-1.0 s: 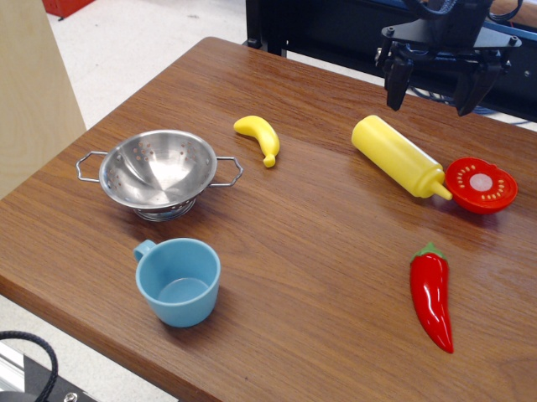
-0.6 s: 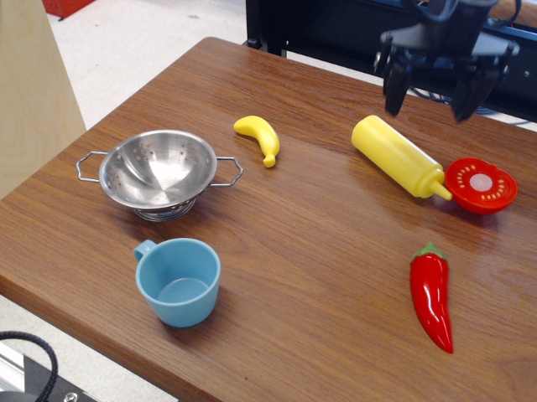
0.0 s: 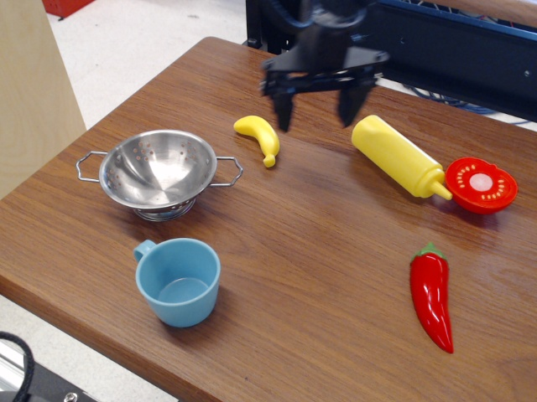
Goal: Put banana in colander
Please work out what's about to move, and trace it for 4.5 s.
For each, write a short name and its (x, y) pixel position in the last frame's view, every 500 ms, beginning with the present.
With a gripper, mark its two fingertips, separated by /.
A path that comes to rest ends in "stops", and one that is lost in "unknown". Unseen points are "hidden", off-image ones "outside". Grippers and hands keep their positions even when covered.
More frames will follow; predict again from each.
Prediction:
yellow toy banana: (262, 136) (262, 136) (262, 136) (267, 134) (286, 131) (267, 132) (189, 120) (177, 142) (162, 175) (168, 181)
black robot gripper: (284, 131)/(347, 126) (267, 124)/(325, 117) (244, 126)/(300, 118) (255, 144)/(303, 135) (282, 151)/(306, 147) (260, 152)/(290, 151) (175, 137)/(211, 140) (162, 144)/(211, 149) (148, 152)/(216, 159) (179, 132)/(248, 143)

